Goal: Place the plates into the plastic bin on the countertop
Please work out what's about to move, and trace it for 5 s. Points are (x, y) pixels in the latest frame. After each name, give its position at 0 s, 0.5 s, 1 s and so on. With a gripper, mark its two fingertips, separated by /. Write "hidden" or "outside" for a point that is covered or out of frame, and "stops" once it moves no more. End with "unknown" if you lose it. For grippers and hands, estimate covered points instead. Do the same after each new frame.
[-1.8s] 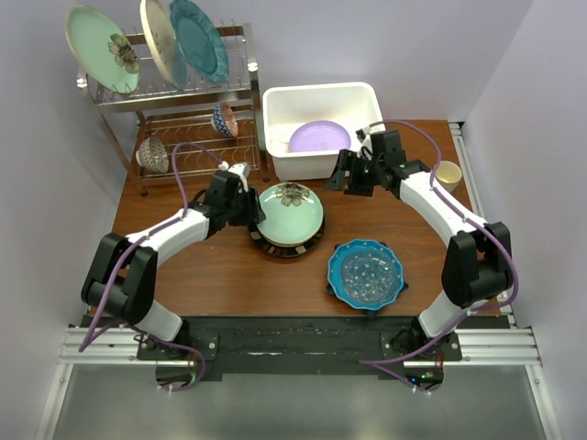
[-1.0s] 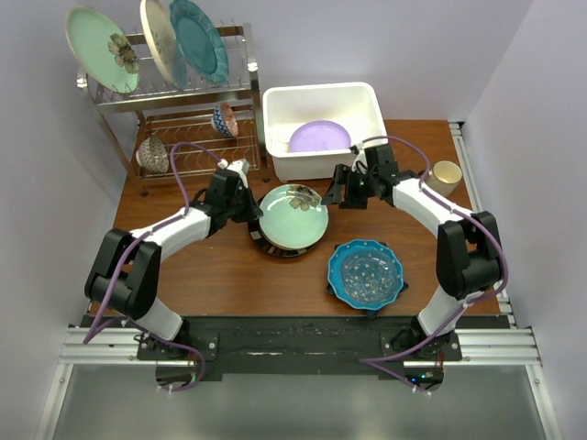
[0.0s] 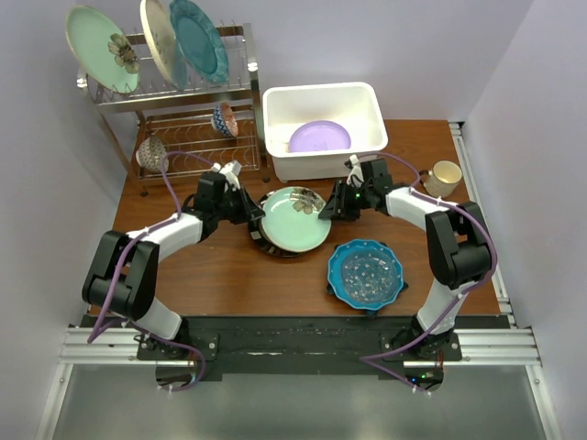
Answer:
mint green flower plate: (296, 219) (294, 221) (293, 219) (293, 219) (290, 218) (289, 219) (287, 219) (284, 220) (281, 218) stops
robot's left gripper: (263, 213)/(263, 213) (262, 216)/(262, 216) (261, 218)/(261, 218) (261, 217)/(261, 217) (260, 214)/(260, 214) (259, 204)/(259, 204) (259, 196)/(259, 196) (257, 206)/(263, 206) (248, 203)/(266, 203) (228, 199)/(252, 197) (223, 194)/(250, 191)
robot's right gripper: (319, 216)/(327, 219) (319, 218)/(323, 219) (316, 212)/(318, 213) (311, 213)/(316, 216) (310, 215)/(314, 218) (309, 215)/(310, 217) (307, 221)/(308, 223) (306, 223)/(307, 224) (303, 220)/(304, 221) (303, 218)/(304, 218) (306, 216)/(308, 216)

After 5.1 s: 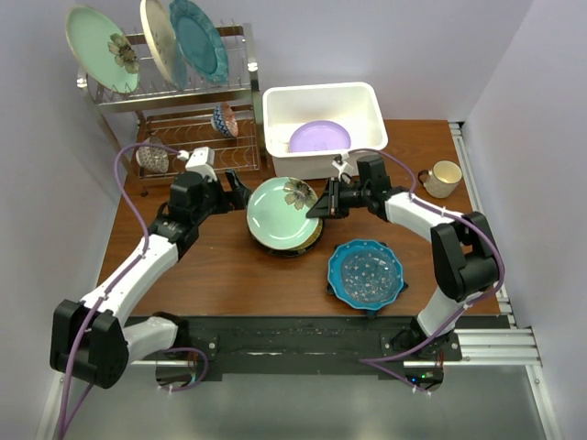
mint green flower plate: (283, 214) (291, 202) (297, 180) (300, 156) (304, 137) (306, 126) (311, 118) (315, 112) (317, 120) (318, 131) (319, 138)
robot's left gripper: (222, 193)/(249, 190) (221, 194)/(248, 191) (224, 202)/(251, 199) (227, 213)/(253, 210) (229, 217)/(254, 214) (231, 225)/(256, 222) (233, 226)/(258, 223) (234, 227)/(258, 225) stops
robot's right gripper: (307, 215)/(309, 216) (316, 208)/(317, 208) (327, 182)/(328, 182) (326, 160)/(327, 161) (328, 146)/(329, 147) (327, 137)/(328, 139) (331, 130)/(332, 131) (334, 123)/(335, 124) (335, 138)/(336, 140) (335, 141)/(337, 142) (336, 141)/(341, 144)

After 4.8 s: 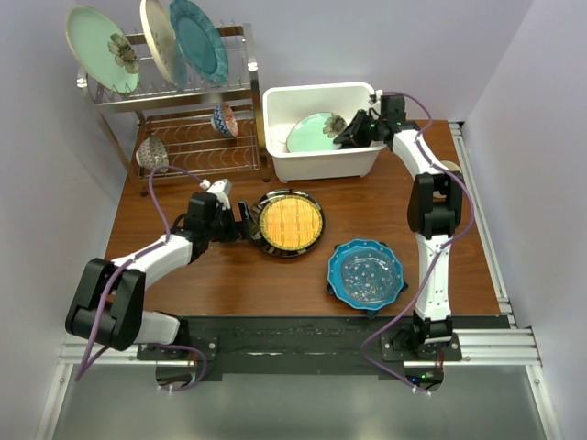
robot's left gripper: (234, 231)/(258, 229) (234, 232)/(258, 229) (235, 232)/(259, 229) (236, 230)/(260, 227) (243, 223)/(263, 221) (252, 220)/(267, 219) (258, 226)/(267, 225) (269, 224)/(270, 224) (272, 219)/(272, 219) (268, 211)/(268, 211) (271, 210)/(271, 210)
robot's right gripper: (336, 141)/(339, 143) (338, 143)/(346, 149) (353, 122)/(367, 130) (357, 108)/(372, 116) (358, 126)/(372, 133) (345, 160)/(359, 166) (330, 190)/(343, 195) (329, 201)/(340, 204) (327, 207)/(338, 211) (323, 210)/(333, 213) (320, 214)/(329, 217)

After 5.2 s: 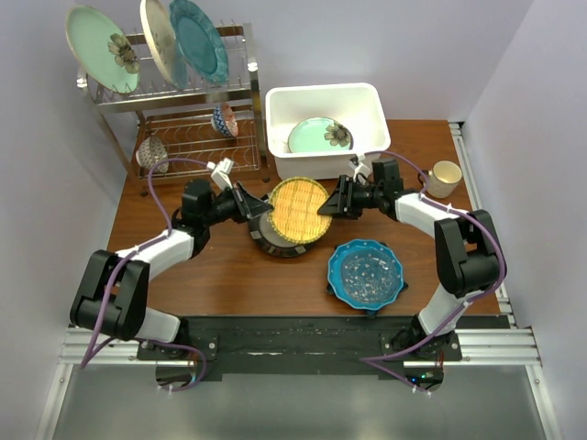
yellow woven plate: (300, 210) (302, 211) (301, 213) (301, 215) (302, 213) (299, 189) (297, 165) (305, 144) (309, 128) (312, 117) (315, 122)
robot's left gripper: (272, 206)/(272, 206) (273, 207)/(273, 207) (270, 210)/(270, 210) (249, 209)/(263, 207) (222, 212)/(243, 207) (218, 214)/(239, 209) (220, 216)/(241, 211) (223, 218)/(244, 214) (228, 218)/(248, 215) (231, 223)/(251, 220) (232, 230)/(251, 226)
robot's right gripper: (318, 212)/(326, 215) (315, 211)/(319, 213) (315, 212)/(316, 212) (316, 215)/(317, 215) (318, 212)/(319, 212) (317, 196)/(318, 196) (314, 165)/(314, 165) (321, 147)/(321, 147) (323, 127)/(323, 128) (327, 120)/(328, 120) (330, 122)/(331, 122)

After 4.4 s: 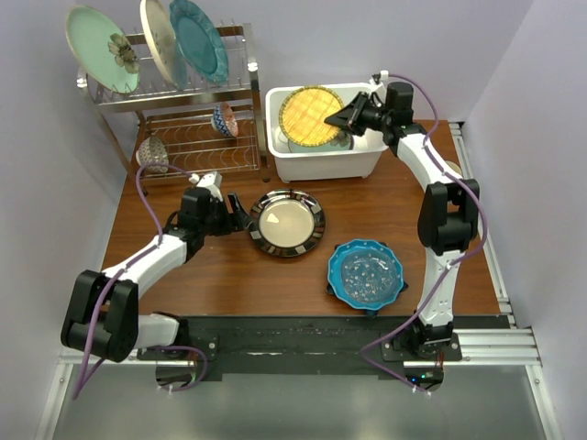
yellow woven plate: (312, 116) (315, 121) (318, 126) (321, 130) (324, 136) (323, 143) stops
robot's left gripper: (230, 222)/(250, 219) (232, 228)/(251, 224) (232, 230)/(251, 227) (231, 231)/(251, 227) (231, 231)/(251, 227) (231, 232)/(251, 228) (231, 232)/(251, 228) (234, 231)/(252, 227) (241, 232)/(253, 230) (246, 228)/(253, 226) (251, 226)/(252, 226)
robot's right gripper: (327, 121)/(328, 122) (330, 120)/(330, 121) (333, 128)/(333, 129) (334, 134)/(335, 135) (332, 135)/(339, 140) (336, 140)/(348, 148) (344, 127)/(360, 135) (351, 113)/(369, 121) (349, 141)/(366, 147) (334, 177)/(351, 183) (331, 194)/(347, 199)

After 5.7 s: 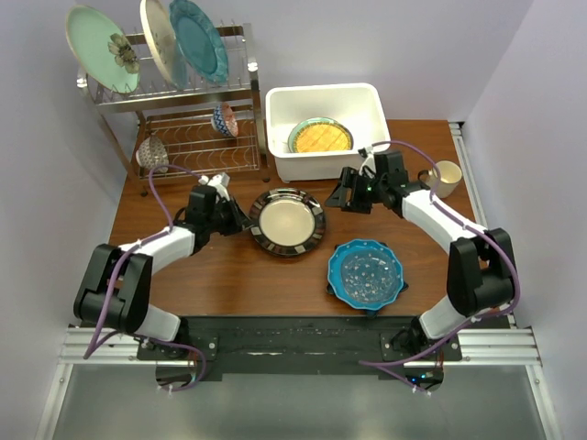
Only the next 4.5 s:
black-rimmed cream plate: (287, 222) (292, 223) (295, 223) (295, 223) (297, 223) (298, 220) (299, 217) (300, 215) (298, 216) (294, 219)
robot's left gripper: (250, 223)/(252, 222) (257, 219)/(259, 219) (260, 224)/(261, 224) (259, 227)/(260, 227) (261, 227)/(262, 227) (263, 227)/(264, 227) (264, 224)/(265, 224) (264, 218)/(265, 218) (262, 219)/(264, 219) (254, 216)/(270, 217)
robot's right gripper: (325, 204)/(341, 208) (321, 215)/(336, 220) (320, 223)/(335, 227) (313, 224)/(323, 227) (315, 224)/(324, 227) (319, 222)/(325, 225) (318, 217)/(322, 219) (321, 218)/(321, 218) (320, 219)/(321, 219) (315, 222)/(316, 223)

